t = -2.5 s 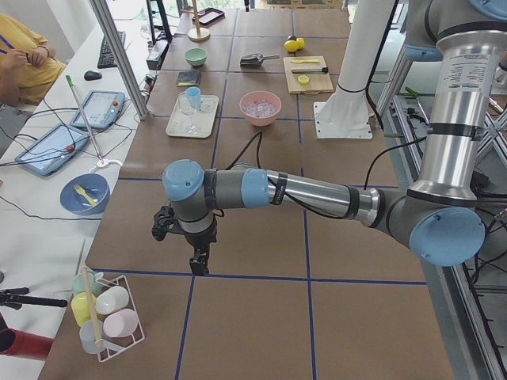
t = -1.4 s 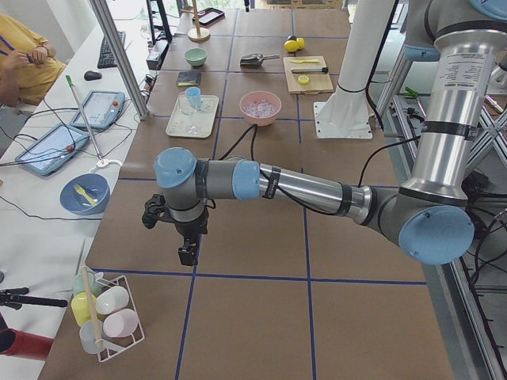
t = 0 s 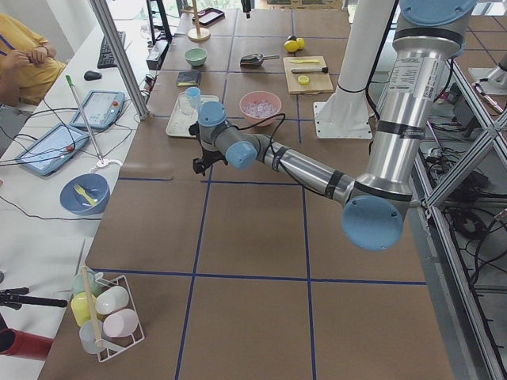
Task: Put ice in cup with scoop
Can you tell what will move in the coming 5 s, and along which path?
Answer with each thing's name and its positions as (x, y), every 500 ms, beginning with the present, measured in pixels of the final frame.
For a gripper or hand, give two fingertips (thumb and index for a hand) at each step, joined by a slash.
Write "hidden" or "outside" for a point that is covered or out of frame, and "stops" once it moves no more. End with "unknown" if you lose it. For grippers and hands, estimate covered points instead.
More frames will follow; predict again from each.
robot's left gripper: (204, 175)/(225, 165) (232, 138)/(252, 134) (241, 130)/(260, 128) (244, 132)/(263, 132) stops
robot's right gripper: (252, 20)/(248, 15) (252, 23)/(250, 17) (255, 27)/(253, 22) (258, 40)/(257, 35) (267, 48)/(266, 41) (272, 55)/(272, 47) (273, 61)/(273, 53) (273, 64)/(273, 57) stops

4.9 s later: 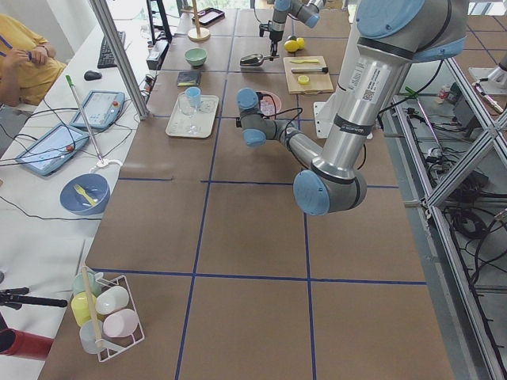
metal scoop: (255, 60) (255, 60) (256, 60) (256, 61) (258, 64) (260, 67) (261, 70) (262, 73) (263, 76) (263, 79) (264, 81)
robot's right gripper: (273, 62)/(273, 60) (275, 58)/(274, 56) (276, 56)/(275, 54) (274, 59)/(272, 57) (277, 61)/(274, 60) (279, 56)/(276, 54) (278, 55)/(274, 54) (275, 52)/(271, 51) (272, 54)/(268, 53) stops

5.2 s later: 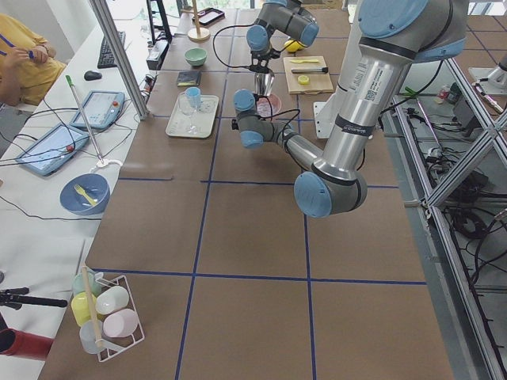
metal scoop: (264, 82) (264, 87) (265, 90) (265, 92) (265, 94) stops
hand on the left: (28, 51)/(32, 55) (27, 52)/(31, 58) (27, 64)/(32, 71) (27, 82)/(36, 90) (27, 87)/(36, 95) stops
hand on the right: (34, 49)/(32, 55) (32, 51)/(28, 57) (26, 47)/(22, 52) (19, 39)/(15, 44) stops
robot's left gripper: (242, 131)/(260, 131) (242, 131)/(260, 131) (242, 130)/(260, 130) (241, 129)/(260, 129) (240, 128)/(258, 128) (238, 125)/(257, 125) stops
robot's right gripper: (273, 58)/(269, 57) (273, 65)/(269, 64) (273, 72)/(269, 71) (274, 75)/(271, 74) (273, 78)/(269, 77) (271, 79)/(268, 78) (271, 81)/(268, 80) (274, 84)/(270, 83) (277, 80)/(273, 79) (275, 83)/(271, 83) (273, 88)/(269, 87)

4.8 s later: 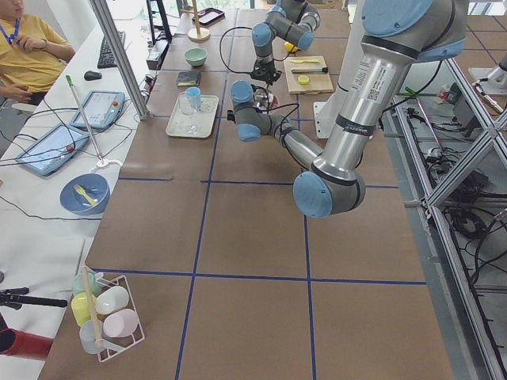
metal scoop: (264, 97) (264, 98) (264, 98) (265, 98) (264, 99) (264, 99) (262, 98) (261, 97) (258, 93) (256, 90) (251, 85)
hand on the left: (26, 87)/(32, 94) (26, 87)/(32, 94) (26, 87)/(32, 94) (26, 87)/(32, 94) (26, 87)/(32, 94) (26, 87)/(32, 94) (26, 87)/(32, 94) (24, 80)/(30, 87) (21, 62)/(25, 69) (17, 44)/(20, 52) (16, 33)/(19, 40)
hand on the right: (19, 36)/(13, 41) (18, 36)/(13, 41) (18, 36)/(12, 41) (17, 36)/(12, 41) (17, 36)/(12, 41) (17, 36)/(12, 41) (17, 37)/(12, 42) (19, 36)/(13, 41) (22, 35)/(17, 39) (26, 33)/(21, 37) (28, 31)/(23, 35)

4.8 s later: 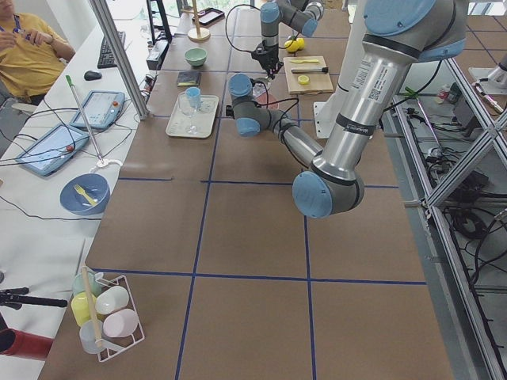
metal scoop: (255, 88) (244, 80) (233, 73) (224, 72) (216, 73) (207, 74) (205, 73) (205, 71) stops
hand on the left: (14, 34)/(17, 41) (18, 32)/(21, 38) (21, 30)/(25, 35) (22, 30)/(27, 34) stops
robot's right gripper: (275, 80)/(271, 79) (269, 74)/(266, 73) (256, 68)/(254, 67) (244, 68)/(242, 67) (235, 69)/(233, 67) (227, 68)/(225, 67) (225, 63)/(223, 61) (225, 58)/(222, 56) (224, 57)/(221, 56) (222, 56)/(219, 54) (220, 53)/(217, 52)

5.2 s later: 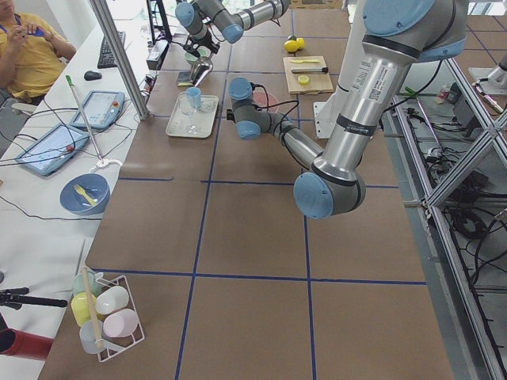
metal scoop: (201, 70) (205, 66) (209, 61) (219, 53) (233, 49) (244, 54) (251, 58) (255, 61) stops
robot's left gripper: (237, 121)/(256, 122) (237, 122)/(256, 122) (236, 122)/(256, 122) (232, 126)/(252, 126) (225, 133)/(245, 132) (213, 151)/(233, 146) (206, 162)/(226, 156) (207, 165)/(227, 159) (207, 165)/(227, 159) (205, 168)/(225, 161) (195, 201)/(216, 190)
robot's right gripper: (220, 53)/(217, 51) (221, 54)/(218, 52) (230, 54)/(228, 52) (242, 48)/(240, 46) (255, 46)/(254, 43) (263, 57)/(263, 55) (272, 63)/(272, 60) (275, 64)/(275, 62) (276, 65)/(275, 61) (275, 59)/(275, 51) (261, 36)/(264, 29)

